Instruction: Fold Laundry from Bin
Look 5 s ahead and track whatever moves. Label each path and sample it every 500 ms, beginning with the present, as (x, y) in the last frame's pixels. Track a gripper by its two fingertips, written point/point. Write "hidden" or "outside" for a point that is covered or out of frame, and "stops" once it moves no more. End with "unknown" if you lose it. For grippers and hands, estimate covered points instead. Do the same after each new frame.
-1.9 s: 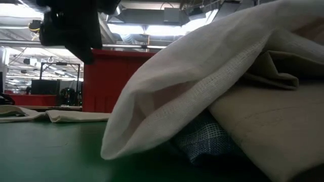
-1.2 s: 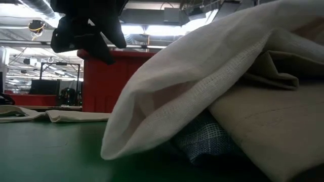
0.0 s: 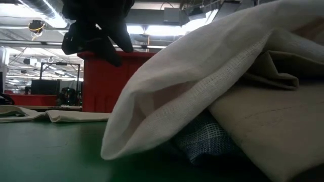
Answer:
robot's left gripper: (120, 65)/(129, 52) (122, 66)/(131, 54) (119, 72)/(128, 61) (108, 106)/(118, 98) (110, 105)/(120, 97) (111, 106)/(122, 99) (107, 106)/(124, 93) (109, 98)/(132, 69) (125, 127)/(155, 106) (133, 135)/(163, 113) (133, 135)/(163, 113)
robot's right gripper: outside/(321, 11) outside/(320, 11) outside/(320, 11) outside/(321, 11) outside outside outside stops

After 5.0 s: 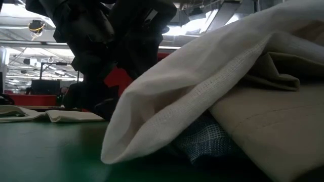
white linen garment: (223, 72) (220, 69) (217, 66) (228, 33) (230, 28) (230, 29) (235, 31) (241, 33) (248, 34) (259, 35) (269, 36)
robot's left gripper: (133, 135)/(163, 113) (137, 128)/(151, 117) (143, 97)/(143, 96) outside outside outside outside outside outside outside outside

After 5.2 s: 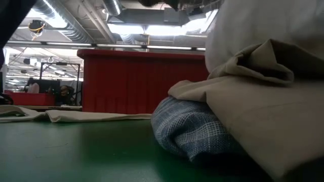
robot's left gripper: outside outside outside outside outside (232, 49)/(239, 43) (217, 81)/(223, 80) (233, 12)/outside outside outside outside
robot's right gripper: outside outside outside outside outside (315, 43)/(305, 40) outside/(319, 92) outside/(322, 33) outside outside outside

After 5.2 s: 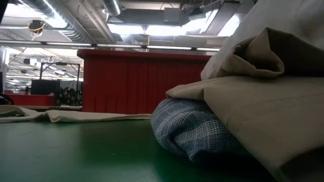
white linen garment: (276, 39) (276, 39) (276, 39) (276, 44) (275, 55) (275, 52) (275, 51) (273, 62) (274, 52) (274, 52) (271, 50)
robot's left gripper: outside outside outside outside (275, 57)/(293, 43) outside (270, 0)/outside (234, 96)/(234, 96) outside (255, 1)/(255, 1) (215, 91)/(215, 91)
robot's right gripper: outside outside outside outside outside outside outside outside outside outside (303, 82)/(298, 73)

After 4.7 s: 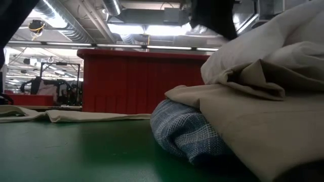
white linen garment: (274, 52) (271, 50) (271, 50) (271, 53) (270, 59) (270, 67) (270, 61) (271, 55) stops
robot's left gripper: (238, 41)/(238, 41) (214, 102)/(214, 102) (215, 74)/(216, 74) outside (272, 28)/(272, 28) (286, 61)/(286, 60) outside outside outside (148, 26)/(150, 27) (141, 64)/(144, 64)
robot's right gripper: (312, 28)/(303, 23) (313, 109)/(307, 99) (317, 63)/(308, 55) outside outside outside outside outside outside (240, 44)/(229, 40) (226, 46)/(222, 44)

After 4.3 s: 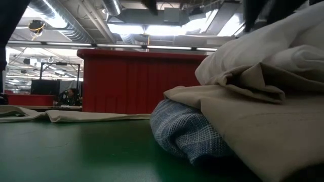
dark green garment: hidden hidden hidden hidden hidden hidden hidden (163, 44) (162, 42) (139, 36) (123, 31)
robot's left gripper: (158, 14)/(159, 15) (143, 46)/(146, 46) (140, 83)/(144, 83) (140, 89)/(143, 89) (142, 98)/(145, 97) (150, 94)/(150, 93) (166, 53)/(166, 53) outside outside outside outside
robot's right gripper: (264, 31)/(248, 27) (231, 41)/(225, 38) (222, 56)/(219, 57) (219, 62)/(216, 62) (220, 62)/(216, 62) (219, 62)/(216, 62) (221, 50)/(217, 50) (208, 35)/(208, 34) (207, 32)/(208, 29) (203, 28)/(204, 25) outside

